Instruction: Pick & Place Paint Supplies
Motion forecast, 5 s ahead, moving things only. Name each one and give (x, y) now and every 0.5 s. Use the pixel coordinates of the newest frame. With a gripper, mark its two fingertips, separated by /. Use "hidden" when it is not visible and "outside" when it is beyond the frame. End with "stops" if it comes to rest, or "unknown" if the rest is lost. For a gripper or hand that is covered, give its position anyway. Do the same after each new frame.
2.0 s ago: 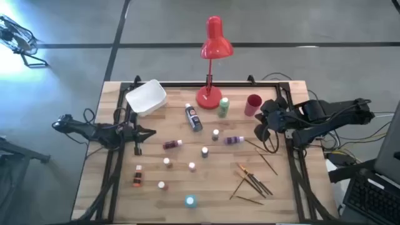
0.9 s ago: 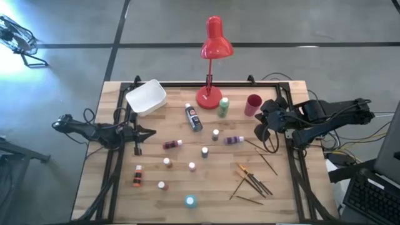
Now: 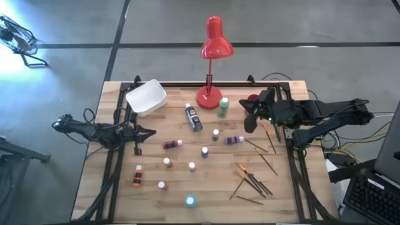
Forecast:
robot's right gripper: (238, 101)/(239, 101) (227, 114)/(228, 114) (236, 147)/(236, 140) (235, 183)/(235, 176) (223, 199)/(224, 195) (222, 203)/(225, 197) (222, 200)/(225, 195) (225, 198)/(229, 192) (229, 195)/(232, 190) (229, 195)/(231, 191) (230, 193)/(230, 193)

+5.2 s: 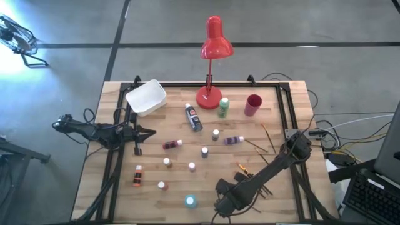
thin dark paintbrush: (248, 204) hidden hidden (258, 104) (258, 91) (258, 87) (256, 91) (255, 98) (254, 103) hidden hidden
robot's right gripper: (229, 194)/(229, 194) (230, 167)/(230, 167) (245, 122)/(245, 122) (262, 97)/(262, 97) (258, 82)/(258, 82) (258, 79)/(258, 79) (256, 85)/(256, 85) (256, 92)/(256, 92) (255, 93)/(255, 93) (250, 93)/(253, 91) (244, 85)/(251, 80)

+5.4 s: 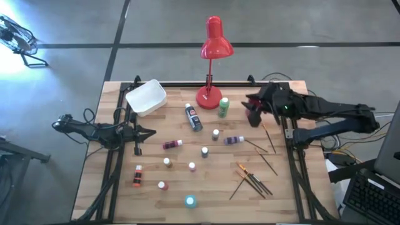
robot's right gripper: (242, 104)/(245, 98) (238, 125)/(240, 118) (230, 161)/(231, 153) (245, 182)/(247, 176) (243, 190)/(242, 182) (242, 190)/(240, 184) (243, 188)/(240, 182) (243, 185)/(241, 181) (242, 183)/(242, 183) (228, 173)/(228, 172) (226, 131)/(226, 131)

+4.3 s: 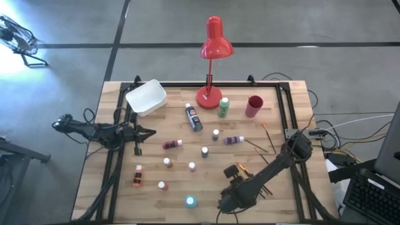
thin brown paintbrush: (239, 186) hidden hidden hidden hidden (259, 81) (251, 103) (232, 130) (215, 138) (204, 140) (196, 142)
robot's left gripper: (157, 133)/(157, 134) (157, 133)/(157, 134) (157, 133)/(157, 134) (157, 133)/(157, 134) (157, 133)/(157, 134) (157, 133)/(157, 134) (157, 133)/(157, 134) (157, 133)/(157, 134) (157, 133)/(157, 134) (157, 133)/(156, 133) (156, 141)/(156, 142)
robot's right gripper: (237, 184)/(236, 184) (226, 150)/(226, 150) (232, 103)/(232, 103) (249, 86)/(249, 86) (272, 76)/(272, 76) (257, 86)/(257, 86) (250, 104)/(250, 104) (232, 131)/(232, 131) (212, 141)/(212, 140) (208, 129)/(208, 129) (199, 132)/(199, 132)

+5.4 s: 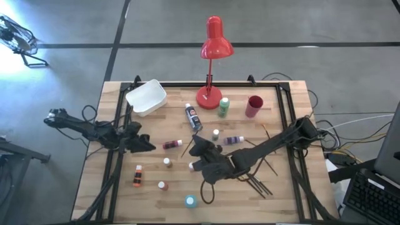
thin brown paintbrush: (190, 143) (186, 145) (186, 146) (186, 148) (186, 148) (187, 140) (189, 127) stops
robot's left gripper: (159, 151)/(156, 152) (172, 155)/(171, 157) (181, 154)/(180, 156) (186, 159)/(185, 161) (186, 160)/(185, 160) (187, 150)/(187, 150) (190, 134)/(190, 134) stops
robot's right gripper: (194, 135)/(194, 135) (188, 138)/(188, 138) (188, 142)/(188, 142) (188, 141)/(188, 141) (189, 140)/(188, 140) (200, 138)/(200, 134) (203, 145)/(204, 139) (207, 131)/(207, 123) (192, 135)/(192, 125) (188, 129)/(189, 120) (188, 126)/(189, 118)

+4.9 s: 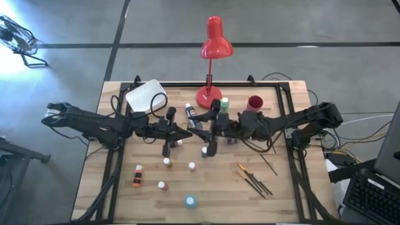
thin brown paintbrush: (188, 126) (188, 126) (189, 125) (195, 122) (233, 113) (245, 106) (249, 100) (253, 94) (253, 98) (253, 103) (253, 105)
robot's left gripper: (192, 134)/(192, 134) (192, 134)/(192, 134) (192, 134)/(192, 135) (192, 130)/(191, 133) (177, 119)/(177, 128) (169, 118)/(170, 128) stops
robot's right gripper: (188, 127)/(189, 118) (188, 125)/(189, 119) (183, 123)/(184, 119) (189, 122)/(189, 122) (234, 112)/(234, 112) (257, 92)/(257, 92) (256, 87)/(256, 87) (253, 88)/(253, 88) (251, 95)/(251, 95) (250, 95)/(252, 95) (252, 78)/(257, 75)

